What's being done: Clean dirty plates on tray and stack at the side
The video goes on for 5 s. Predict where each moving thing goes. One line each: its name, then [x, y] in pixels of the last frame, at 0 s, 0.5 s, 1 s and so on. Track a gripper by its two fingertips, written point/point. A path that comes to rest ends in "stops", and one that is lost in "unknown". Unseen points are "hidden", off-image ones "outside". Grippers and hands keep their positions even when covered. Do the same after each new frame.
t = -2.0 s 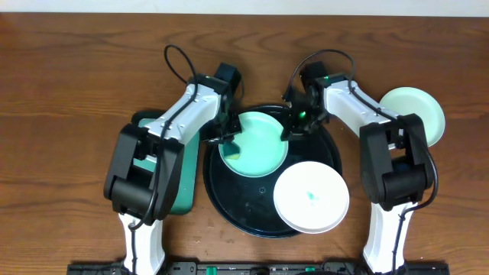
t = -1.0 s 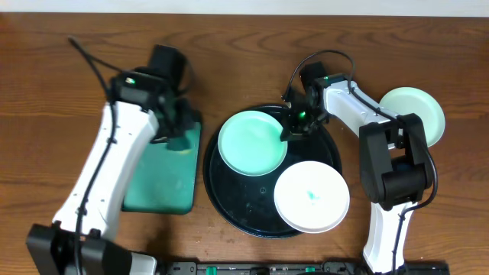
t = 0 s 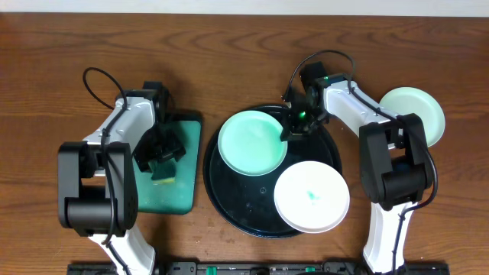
mint green plate: [253, 143] [253, 143] [257, 139] [263, 135] [264, 134] [265, 133] [278, 124] [297, 111] [295, 112] [326, 108] [362, 103]
robot's left gripper: [153, 169]/[177, 159] [137, 152]/[165, 137] [119, 155]/[150, 139] [123, 158]/[154, 142] stops
robot's right gripper: [282, 140]/[282, 140] [282, 140]/[282, 140] [288, 140]/[288, 140] [304, 154]/[304, 154] [286, 124]/[286, 124] [290, 122]/[290, 122] [319, 96]/[319, 96] [319, 91]/[319, 91] [311, 94]/[311, 94] [299, 108]/[299, 108] [360, 104]/[360, 104]

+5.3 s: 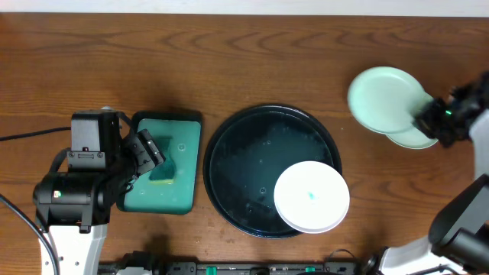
mint green plate: [387, 100] [407, 113] [412, 117] stops
white plate: [311, 197] [311, 197] [311, 197] [311, 197] [311, 197] [310, 196] [309, 195] [304, 189] [292, 176] [282, 169] [280, 161]
robot's left gripper: [123, 159]/[154, 143] [123, 159]/[154, 143] [123, 159]/[154, 143] [123, 159]/[154, 143] [123, 159]/[154, 143] [123, 162]/[154, 146] [123, 162]/[154, 146] [123, 162]/[154, 146] [123, 163]/[155, 147] [135, 161]/[158, 152] [152, 170]/[170, 163]
robot's right gripper: [417, 124]/[417, 124] [439, 145]/[440, 148] [431, 130]/[435, 140] [361, 97]/[388, 106] [322, 145]/[355, 153] [335, 208]/[360, 221] [335, 209]/[345, 215] [338, 206]/[338, 206] [322, 175]/[322, 175] [313, 169]/[313, 169] [312, 162]/[312, 162]

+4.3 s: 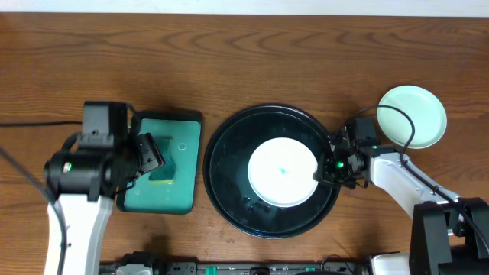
white plate: [283, 172] [280, 164] [277, 159] [275, 161] [275, 162] [275, 162] [275, 163] [275, 163] [268, 167] [262, 170] [259, 172]
green and yellow sponge: [161, 162] [161, 162] [162, 164] [163, 164] [171, 115] [164, 94] [163, 93] [189, 122] [214, 146] [240, 169] [261, 179]
robot's left gripper: [128, 163]/[155, 150] [148, 167]/[166, 160] [157, 168]/[172, 163] [163, 164]/[165, 163] [172, 131]/[174, 131] [162, 119]/[165, 119] [159, 119]/[162, 119] [170, 154]/[172, 154] [217, 144]/[219, 144] [257, 165]/[259, 165] [258, 177]/[260, 177]
robot's right gripper: [314, 178]/[314, 178] [313, 160]/[313, 160] [309, 163]/[309, 163] [306, 164]/[306, 164] [307, 164]/[307, 164] [307, 164]/[307, 164] [307, 164]/[307, 164] [307, 165]/[307, 165] [305, 166]/[305, 166] [290, 175]/[290, 175] [288, 174]/[288, 174]

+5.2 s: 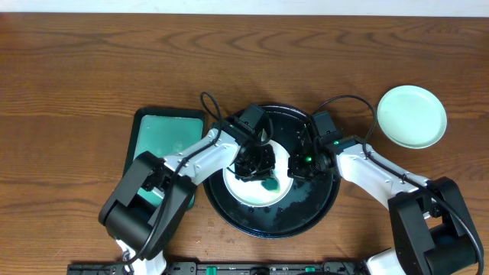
green and yellow sponge: [269, 179] [283, 170] [253, 158] [254, 167] [270, 186] [284, 181] [258, 155] [223, 145] [167, 152] [173, 155] [172, 150]
robot's left gripper: [274, 177]/[276, 176] [285, 170]/[286, 170] [245, 159]/[247, 158] [243, 167]/[245, 167] [272, 192]/[274, 192] [288, 181]/[290, 181] [256, 159]/[257, 159] [222, 149]/[224, 148] [165, 149]/[167, 148] [159, 160]/[179, 151] [135, 155]/[166, 142]
robot's right gripper: [288, 174]/[288, 174] [289, 176]/[289, 176] [287, 178]/[287, 178] [287, 178]/[287, 178] [288, 181]/[288, 181] [289, 185]/[289, 185] [289, 186]/[289, 186] [289, 186]/[289, 186] [289, 185]/[289, 185] stops

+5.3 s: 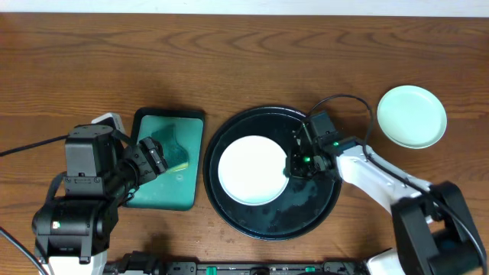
white plate: [254, 170] [270, 175] [265, 150] [278, 142] [297, 140] [306, 132] [315, 123] [308, 119] [295, 117] [286, 128] [324, 128]
robot's left gripper: [127, 158]/[159, 145] [135, 158]/[166, 144] [139, 158]/[170, 144] stops
robot's right gripper: [285, 173]/[285, 173] [304, 183]/[304, 183] [292, 153]/[292, 153] [317, 130]/[317, 130] [331, 130]/[331, 130] [335, 121]/[335, 121] [328, 114]/[328, 114] [317, 114]/[317, 114] [312, 109]/[312, 109] [296, 121]/[296, 121] [349, 126]/[349, 126]

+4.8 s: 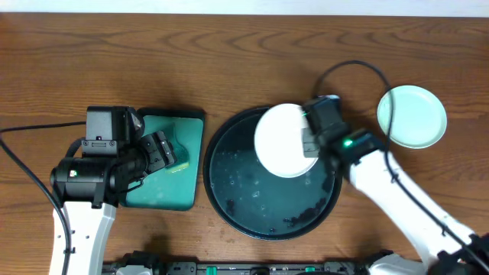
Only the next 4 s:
white plate: [288, 141] [377, 109] [424, 121] [415, 123] [415, 120] [415, 119] [414, 116] stops
robot's right gripper: [321, 136]/[321, 136] [408, 133]/[408, 133] [444, 149]/[444, 149] [437, 126]/[447, 159] [427, 158]/[427, 158] [421, 166]/[421, 166] [426, 151]/[426, 151] [420, 137]/[420, 137] [414, 93]/[434, 102]

